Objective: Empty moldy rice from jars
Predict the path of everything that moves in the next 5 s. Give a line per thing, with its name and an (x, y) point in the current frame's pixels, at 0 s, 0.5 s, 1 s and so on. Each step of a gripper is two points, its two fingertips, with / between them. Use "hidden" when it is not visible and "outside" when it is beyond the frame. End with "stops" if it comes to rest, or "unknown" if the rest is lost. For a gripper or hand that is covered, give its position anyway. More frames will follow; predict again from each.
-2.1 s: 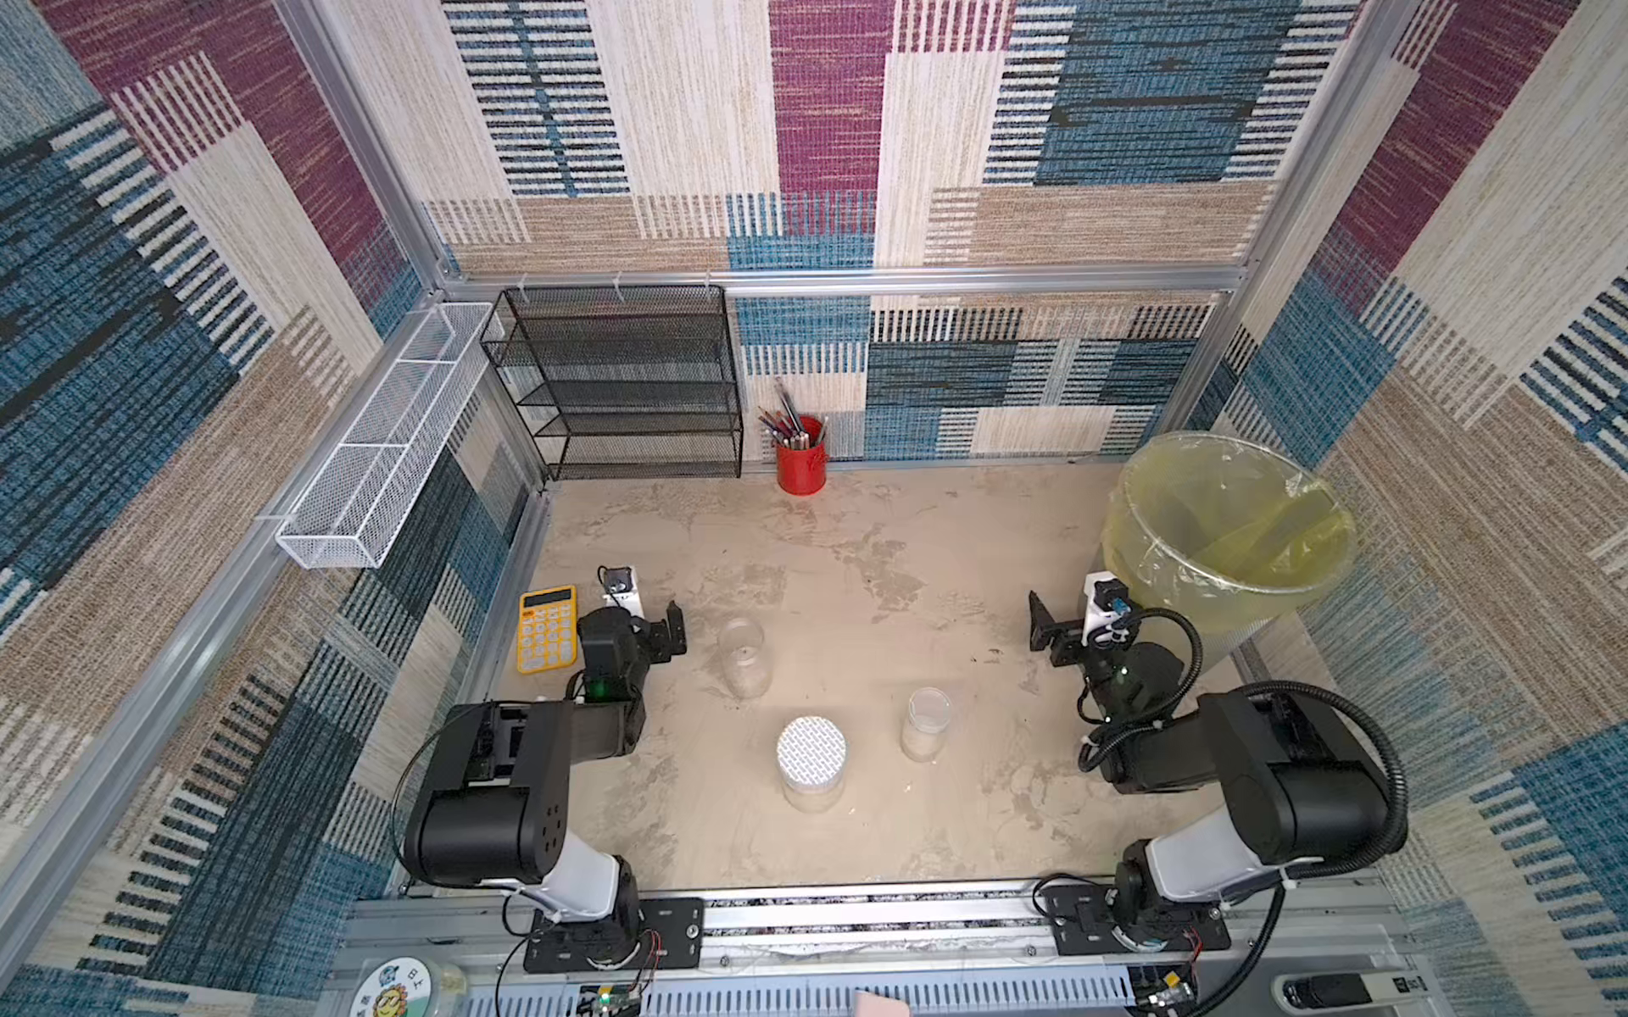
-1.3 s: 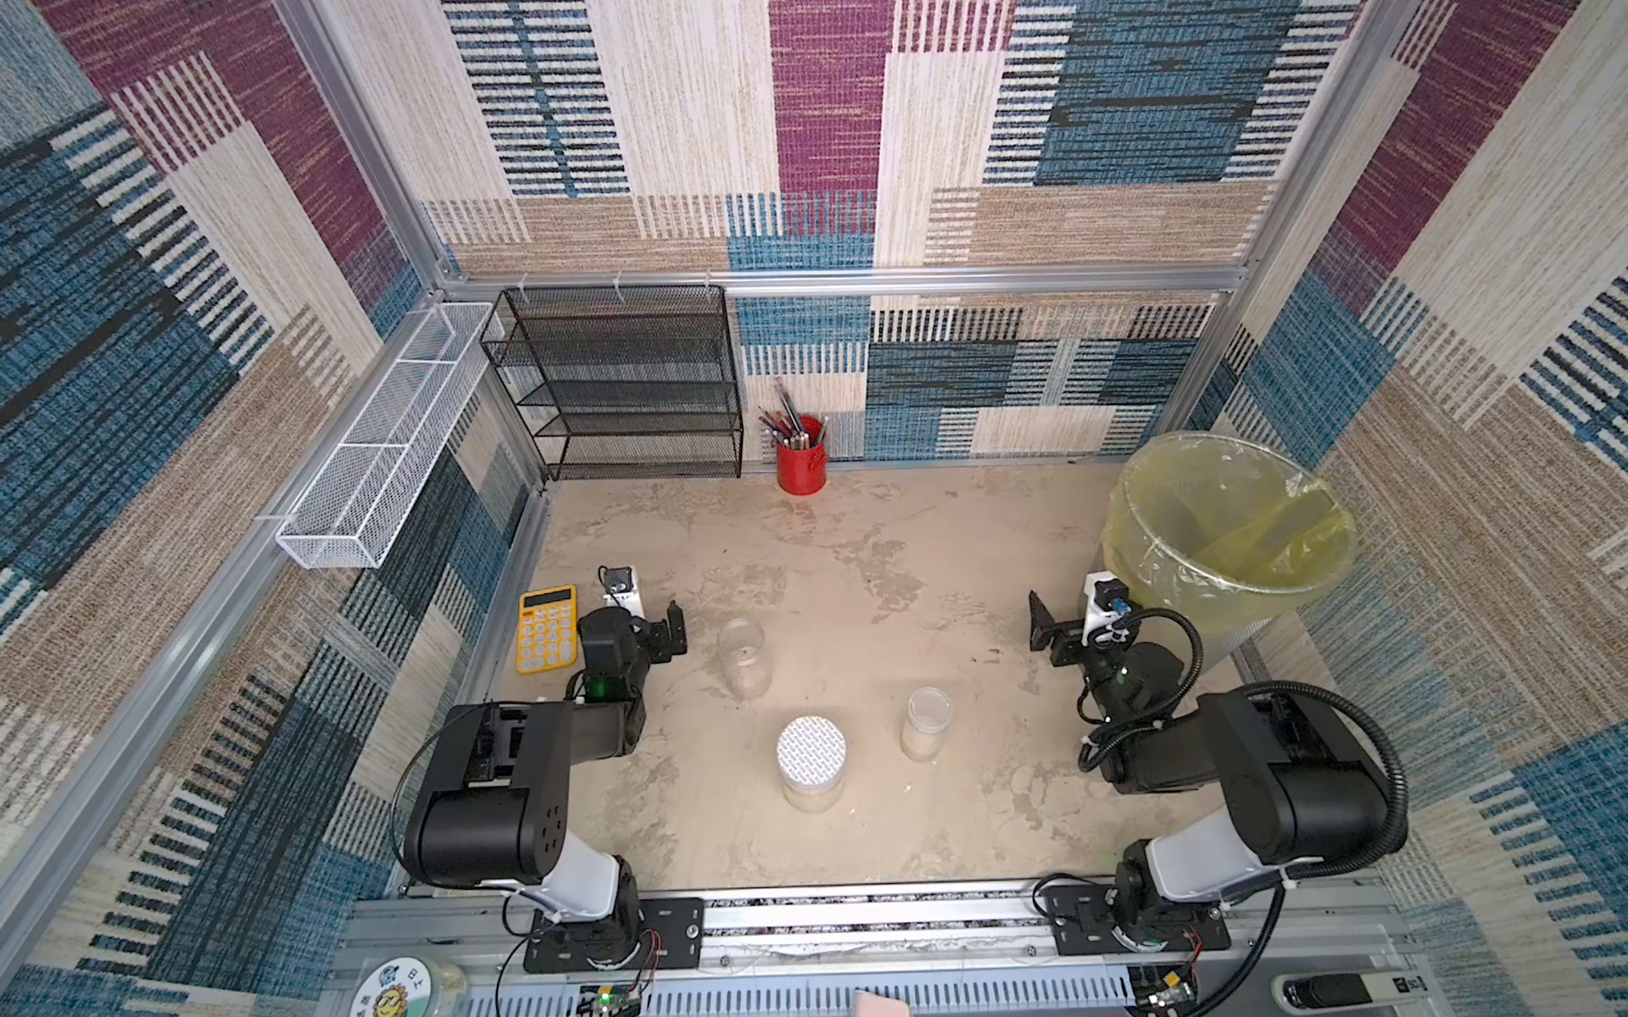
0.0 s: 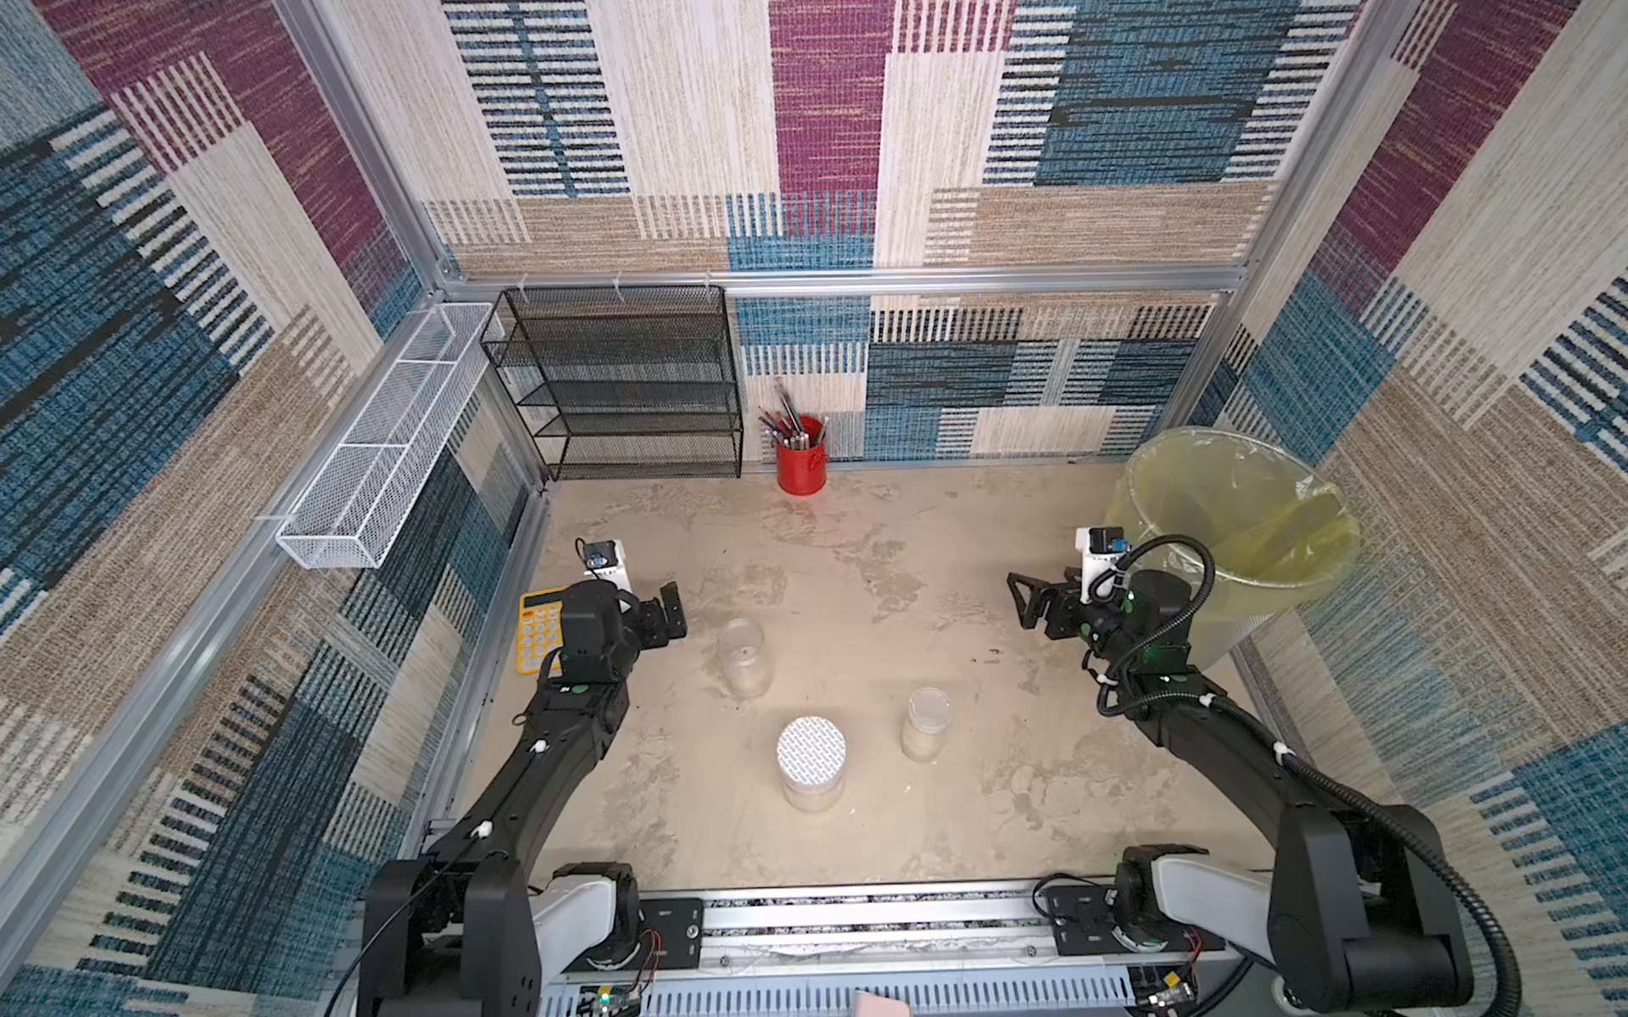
mesh trash bin with yellow liner: (1213, 547) (1213, 547) (1213, 547) (1213, 547) (1213, 547) (1211, 549) (1206, 557) (1177, 549) (1089, 513) (972, 466) (931, 458)
robot's left gripper: (608, 597)/(674, 587) (617, 609)/(679, 586) (625, 627)/(683, 602) (623, 628)/(682, 602) (627, 623)/(686, 597) (629, 627)/(688, 602) (629, 627)/(688, 603) (630, 629)/(689, 605) (634, 630)/(693, 605) (645, 639)/(705, 611) (654, 645)/(713, 617)
robot's right gripper: (1009, 578)/(1062, 573) (988, 568)/(1037, 563) (1050, 510)/(1115, 502) (1093, 477)/(1169, 486) (1098, 488)/(1158, 492) (1100, 503)/(1138, 503) (1105, 504)/(1119, 504) (1097, 499)/(1105, 499) (969, 477)/(975, 475) (871, 461)/(877, 459) (841, 461)/(847, 458)

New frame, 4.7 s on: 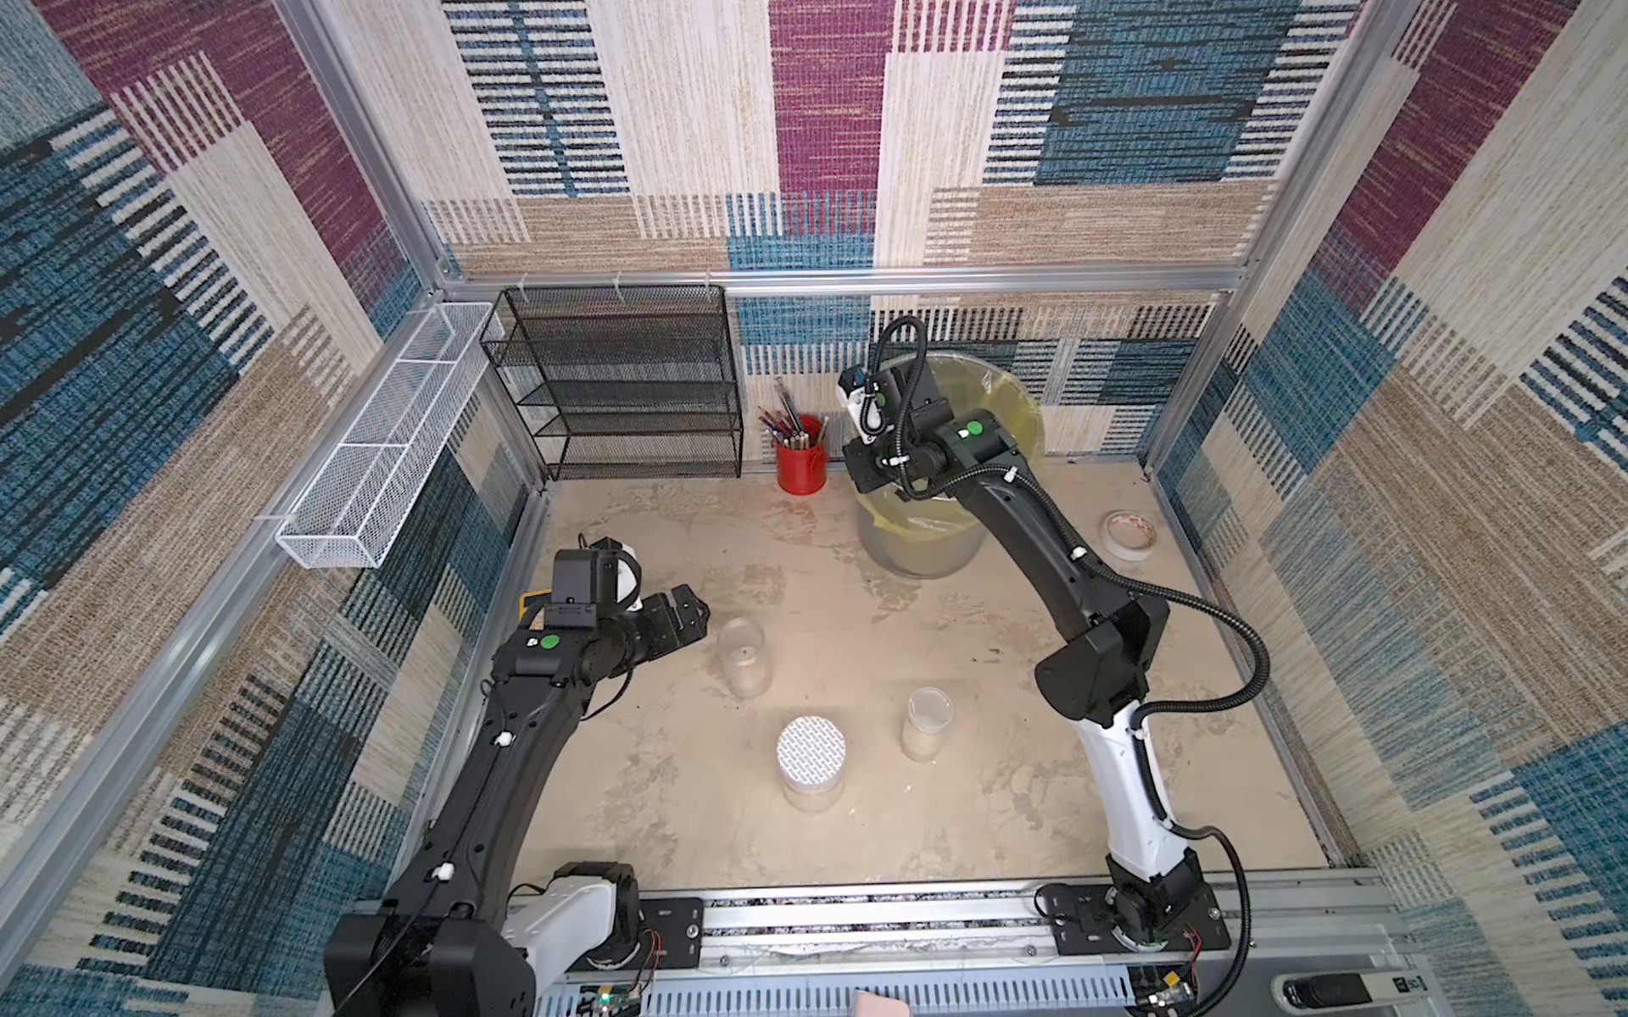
mesh trash bin with yellow liner: (939, 458) (923, 458) (916, 455) stops
robot's left gripper: (648, 639)/(708, 612) (654, 644)/(712, 616) (648, 645)/(708, 617) (646, 647)/(706, 620) (635, 646)/(697, 618) (622, 630)/(685, 599) (644, 642)/(703, 615) (653, 672)/(710, 641) (650, 688)/(706, 655) stops
robot's right gripper: (849, 462)/(856, 459) (836, 466)/(843, 462) (816, 468)/(834, 461) (831, 454)/(864, 443) (834, 452)/(891, 433) (862, 429)/(924, 410) (959, 524)/(1022, 514) (968, 647)/(1024, 650) (946, 685)/(1007, 690) (908, 705)/(974, 698) (909, 718)/(965, 709)

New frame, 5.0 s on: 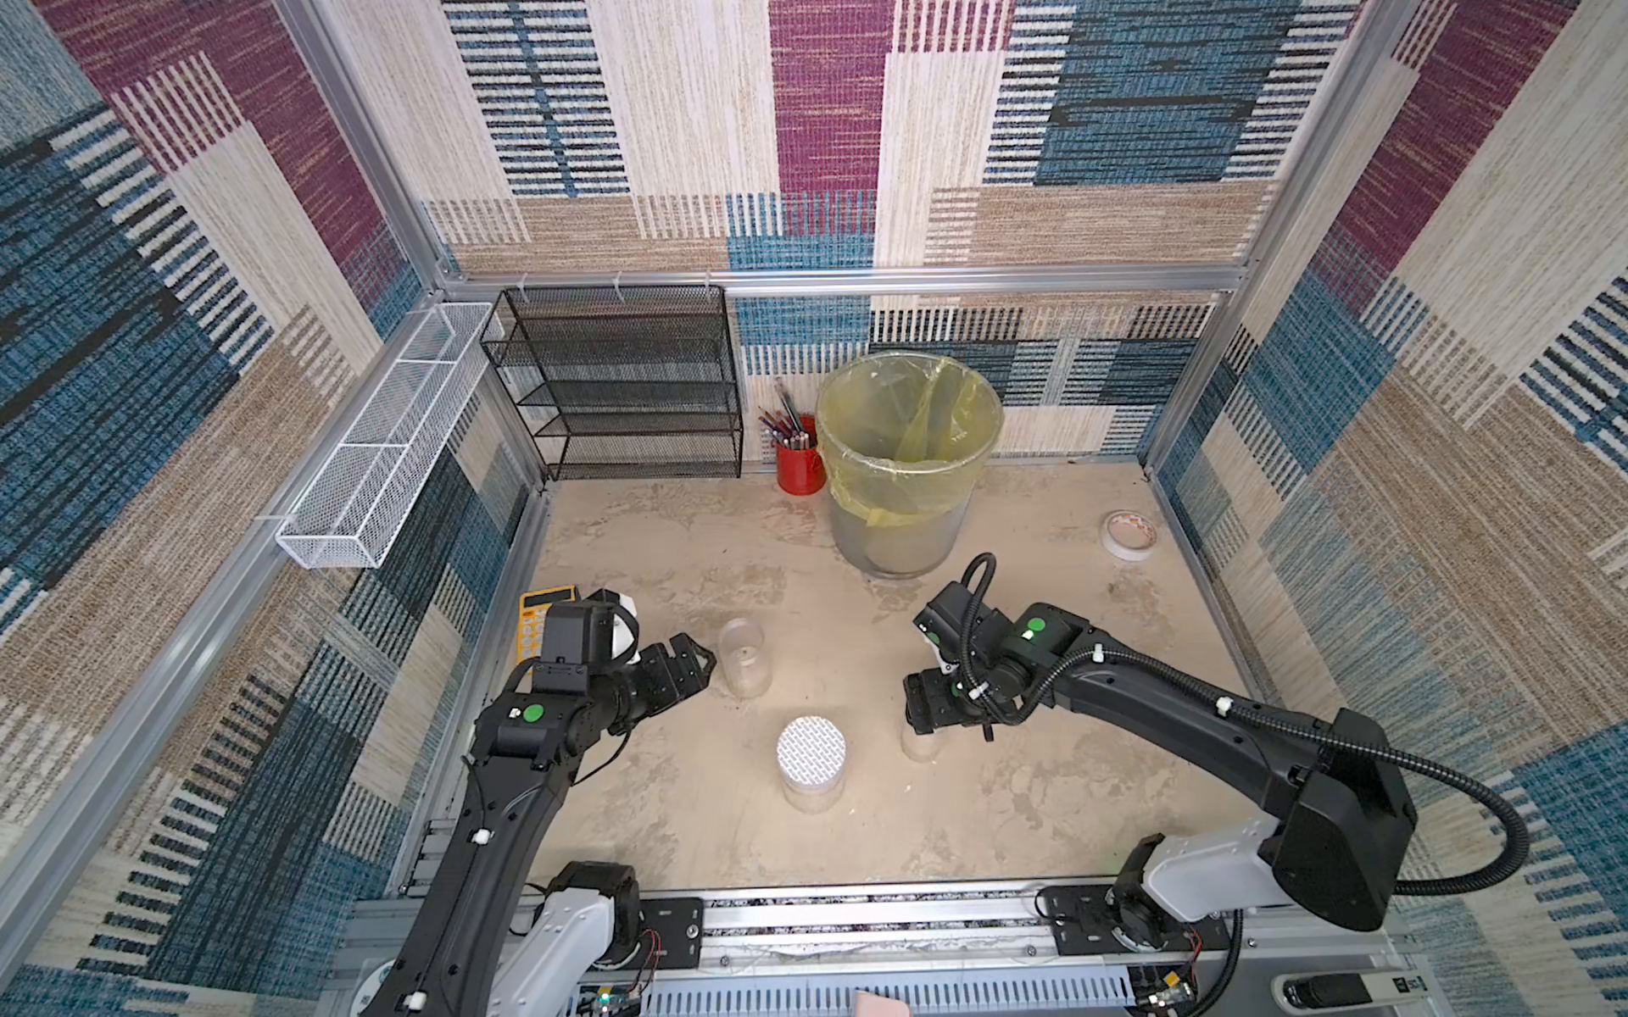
small clear rice jar with translucent lid: (926, 722) (926, 722) (926, 722) (920, 716) (917, 684) (918, 617) (907, 591) (902, 612) (899, 625) stops
robot's left gripper: (659, 691)/(713, 660) (658, 692)/(712, 660) (658, 681)/(710, 653) (659, 676)/(711, 650) (688, 658)/(741, 643) (752, 628)/(811, 642) (838, 620)/(888, 669) (857, 609)/(899, 659) (869, 613)/(906, 663) (878, 616)/(912, 664) (887, 626)/(909, 659)
robot's right gripper: (910, 718)/(966, 708) (906, 720)/(949, 711) (910, 720)/(948, 712) (911, 719)/(948, 711) (906, 692)/(944, 686) (910, 607)/(948, 600) (897, 578)/(934, 571) (898, 609)/(931, 602) (895, 620)/(926, 614) stops

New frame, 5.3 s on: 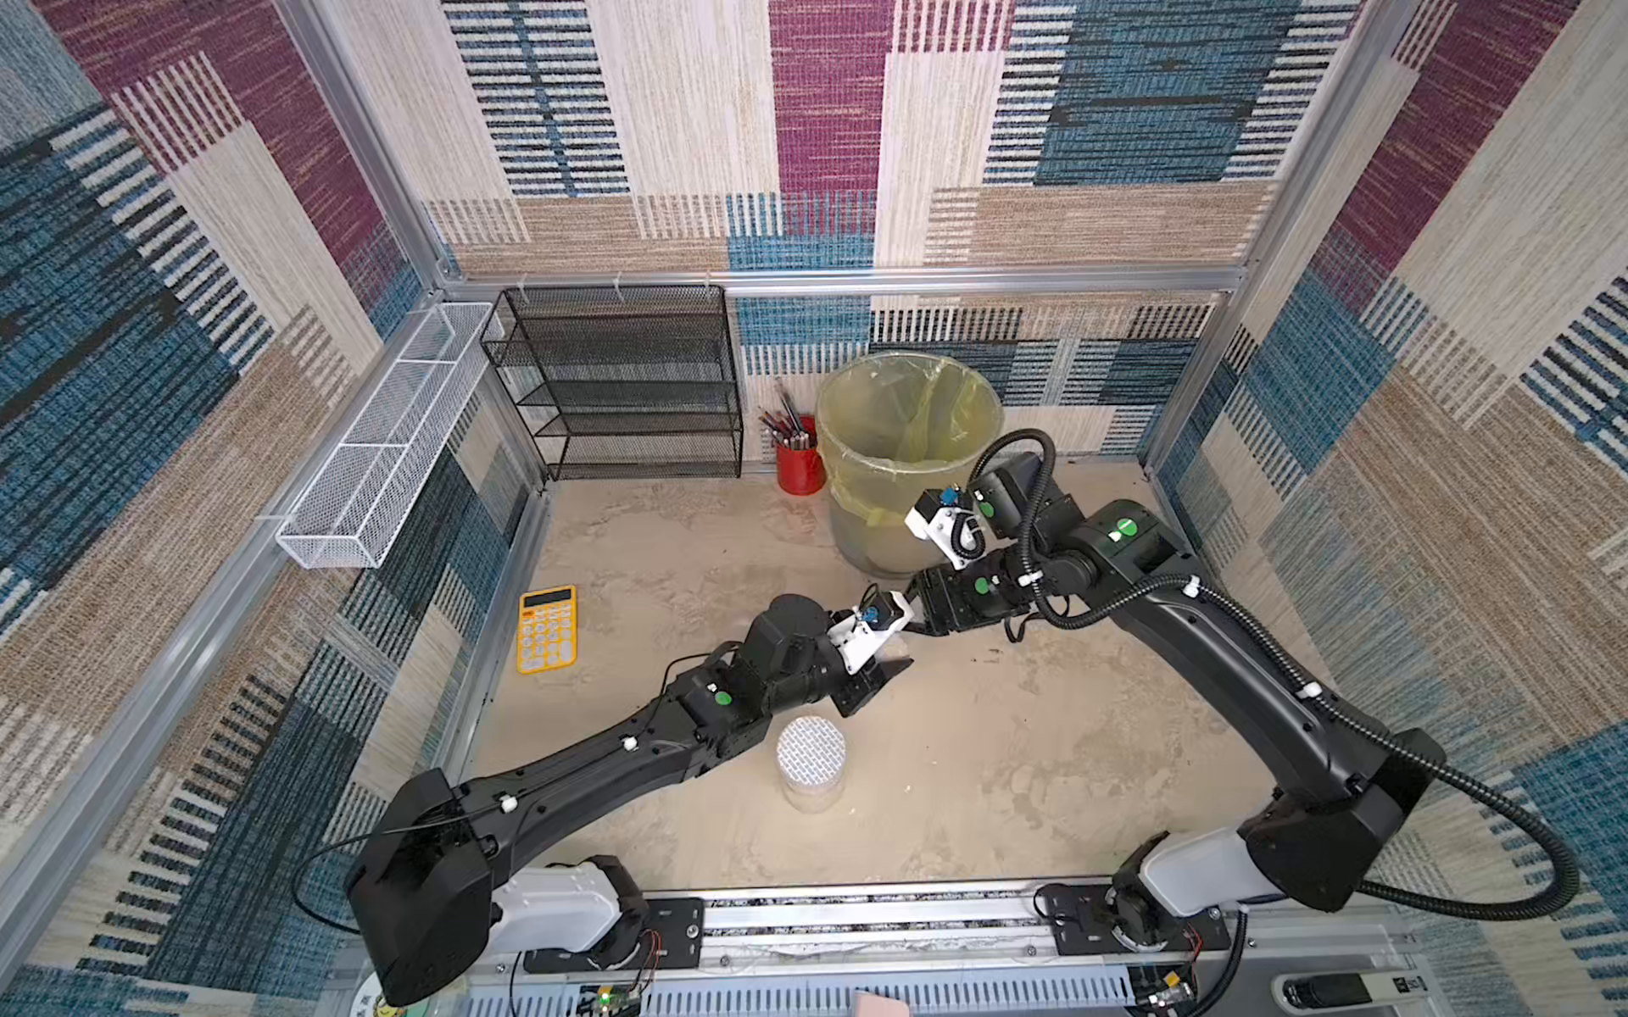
robot's left gripper: (885, 626)/(907, 659) (879, 624)/(903, 659) (876, 629)/(900, 664) (873, 623)/(898, 657) (867, 619)/(893, 652) (852, 618)/(878, 652) stops
robot's right gripper: (891, 622)/(922, 617) (889, 621)/(919, 616) (886, 625)/(919, 621) (888, 615)/(933, 611) (912, 639)/(957, 634) (912, 580)/(960, 592) (888, 580)/(935, 600) (872, 593)/(916, 607) (878, 608)/(908, 615) (880, 617)/(906, 617) (878, 609)/(903, 603)

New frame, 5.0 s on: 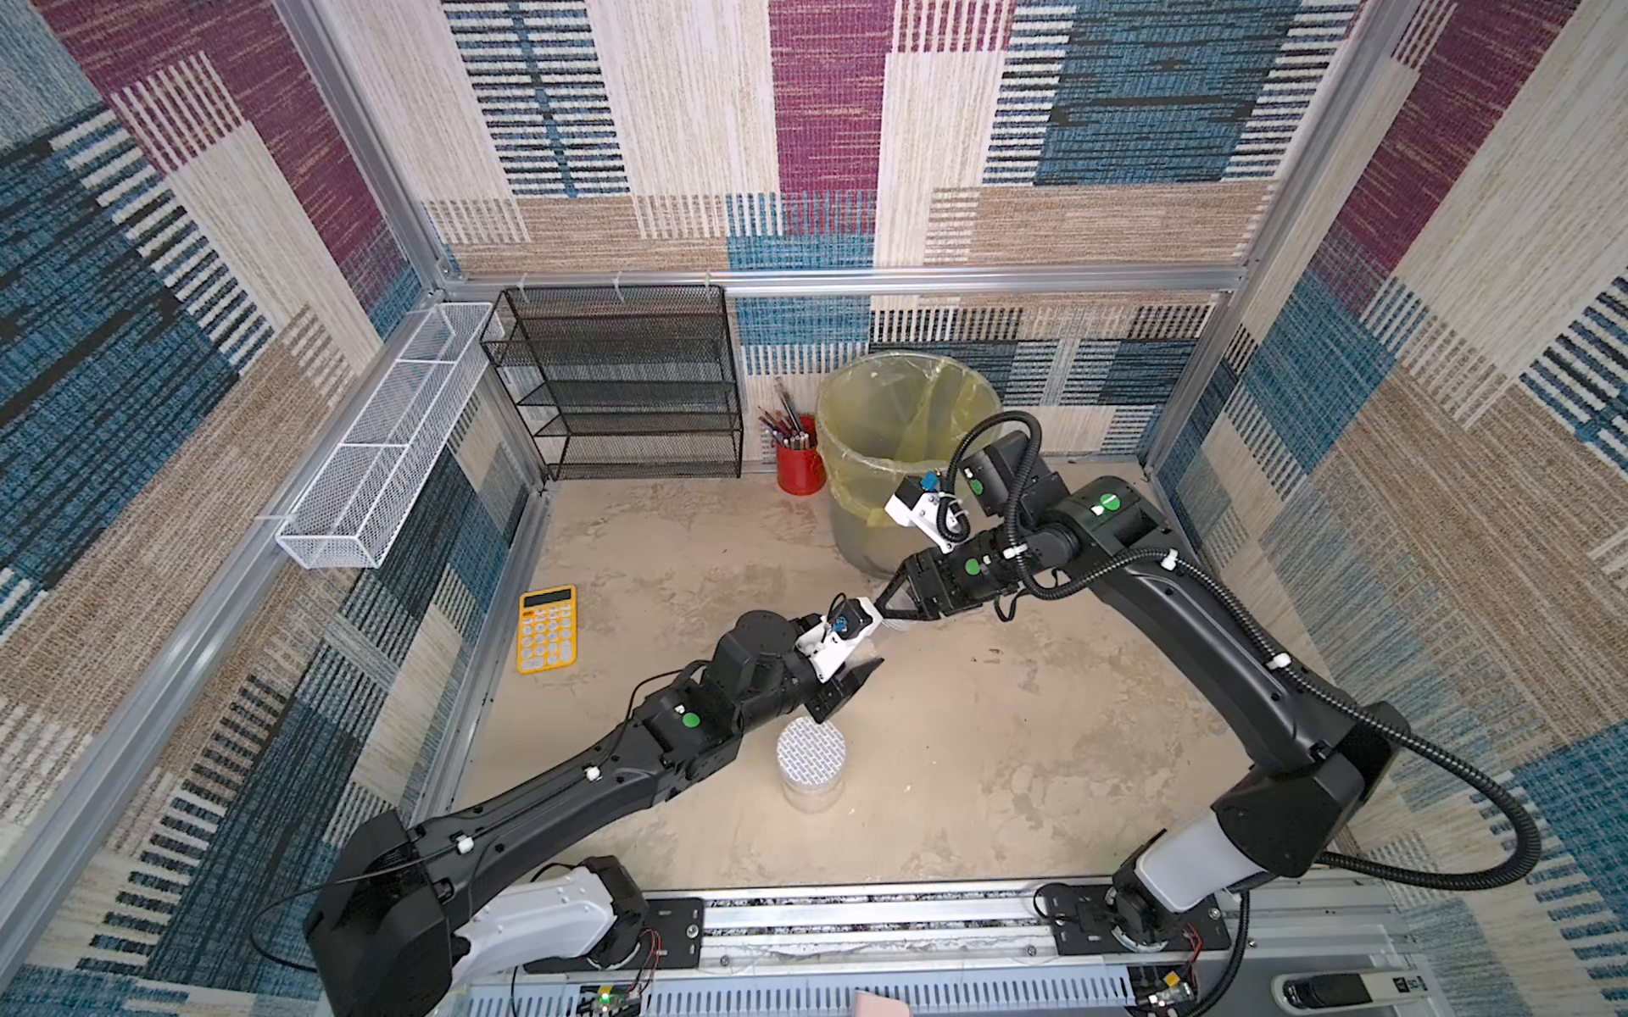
robot's right gripper: (878, 609)/(903, 603) (879, 619)/(893, 598) (877, 622)/(885, 593) (873, 622)/(882, 582) (874, 622)/(886, 578) (886, 635)/(904, 581) (916, 559)/(959, 530) (906, 558)/(951, 577) (891, 571)/(942, 598) (862, 574)/(914, 594) (860, 593)/(910, 608)

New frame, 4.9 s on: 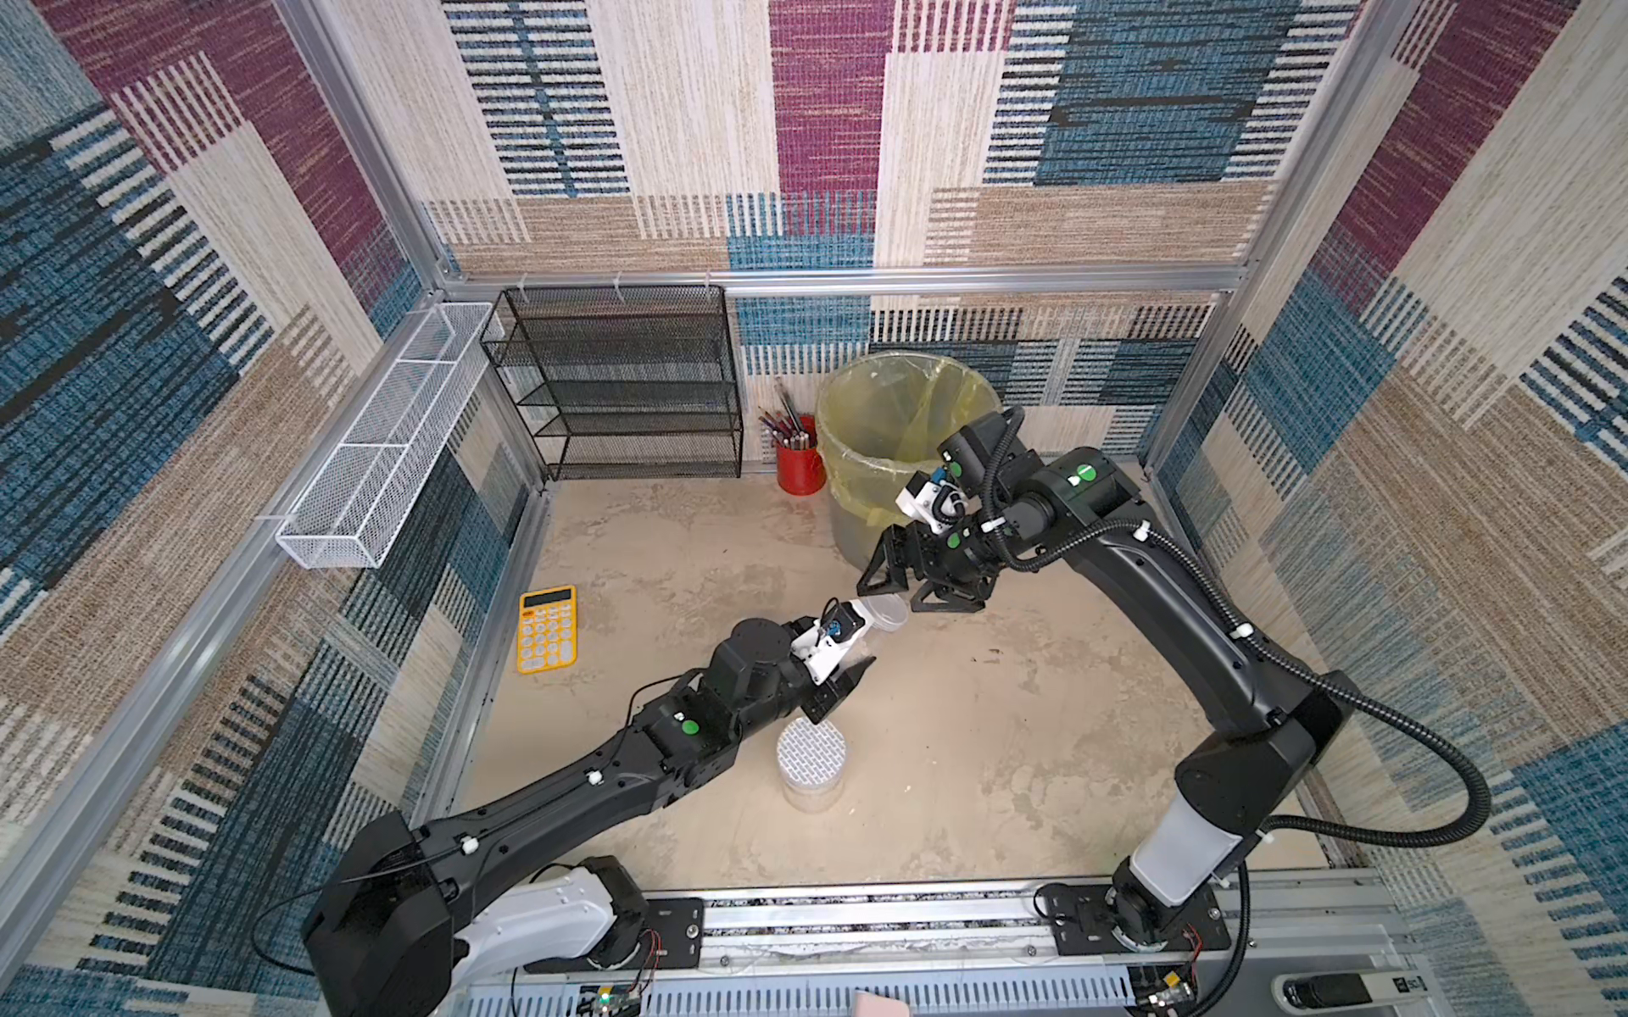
robot's right gripper: (860, 590)/(912, 606) (862, 602)/(906, 612) (867, 608)/(896, 612) (863, 602)/(888, 596) (859, 599)/(879, 583) (871, 615)/(880, 585) (878, 638)/(879, 600) (883, 645)/(877, 606) stops

